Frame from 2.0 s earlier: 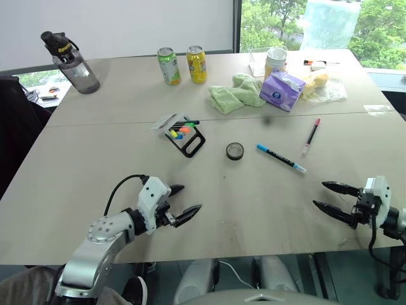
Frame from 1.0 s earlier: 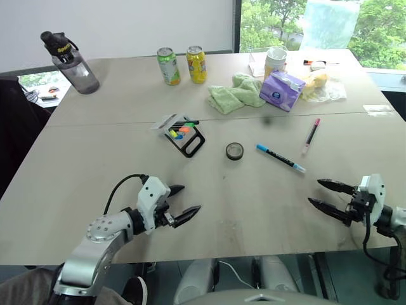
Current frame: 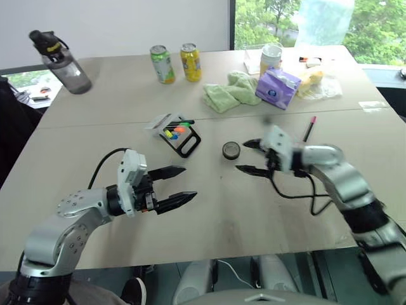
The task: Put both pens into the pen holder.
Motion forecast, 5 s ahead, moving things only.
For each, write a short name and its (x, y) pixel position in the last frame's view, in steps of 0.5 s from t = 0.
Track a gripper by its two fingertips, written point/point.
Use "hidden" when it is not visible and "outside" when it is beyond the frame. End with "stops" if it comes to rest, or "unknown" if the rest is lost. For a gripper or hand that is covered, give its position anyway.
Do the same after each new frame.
black tape ring: (231, 151) (230, 151) (232, 150) (227, 122) (222, 101) (222, 101) (224, 101) (225, 101) (226, 101) (230, 102) (231, 102)
black pen with blue cap: hidden (276, 158) (276, 158) (275, 156) (273, 156) (273, 156) (274, 156) (275, 157) (268, 152) (242, 129) (242, 137)
left gripper: (187, 169)/(197, 193) (161, 173)/(178, 192) (155, 170)/(176, 189) (160, 165)/(180, 184) (162, 165)/(181, 184) (164, 163)/(183, 184) (184, 162)/(198, 184) (189, 161)/(202, 184) (194, 152)/(206, 170) (223, 122)/(227, 121) (232, 128)/(236, 128)
right gripper: (242, 144)/(235, 166) (233, 144)/(226, 164) (232, 149)/(228, 157) (228, 125)/(223, 130) (249, 75)/(239, 82) (259, 114)/(249, 127) (290, 144)/(280, 156) (290, 161)/(282, 172) (282, 161)/(278, 165) (259, 144)/(255, 149) (259, 152)/(255, 157)

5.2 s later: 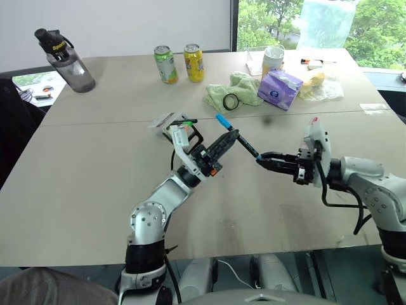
black pen with blue cap: (242, 140) (234, 129) (220, 120) (202, 120) (192, 121) (180, 125) (170, 127) (168, 127) (167, 127) hidden hidden
left gripper: (235, 130)/(239, 131) (235, 119)/(239, 122) (227, 112)/(232, 117) (211, 116)/(215, 124) (201, 116)/(205, 123) (189, 105)/(203, 121) (185, 100)/(209, 125) (213, 135)/(233, 158) (211, 151)/(224, 179) (212, 138)/(225, 167) (214, 131)/(229, 157)
right gripper: (259, 155)/(256, 160) (286, 143)/(282, 154) (303, 133)/(298, 147) (296, 133)/(291, 149) (294, 133)/(289, 149) (298, 139)/(293, 154) (303, 141)/(296, 154) (306, 128)/(294, 135) (314, 138)/(303, 140) (310, 141)/(303, 142) (309, 143)/(304, 145)

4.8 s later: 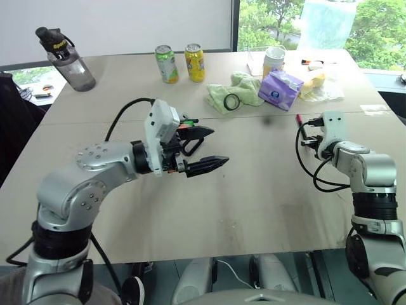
black pen with pink cap: (304, 133) (303, 132) (302, 132) (287, 125) (261, 113) (249, 140) (247, 134) (227, 123) (211, 129) (202, 125) hidden
left gripper: (214, 131)/(230, 158) (213, 130)/(229, 156) (213, 132)/(228, 158) (219, 124)/(237, 141) (232, 111)/(253, 112) (241, 116)/(254, 119) (247, 119)/(252, 121) (232, 114)/(237, 119) (225, 125)/(227, 131) (213, 117)/(218, 125) (202, 107)/(213, 121)
right gripper: (309, 142)/(304, 144) (308, 144)/(303, 146) (308, 145)/(303, 148) (294, 141)/(289, 144) (271, 134)/(266, 139) (263, 156)/(259, 161) (266, 152)/(258, 163) (295, 147)/(285, 161) (299, 136)/(291, 152) (297, 135)/(289, 151) (295, 135)/(287, 153)

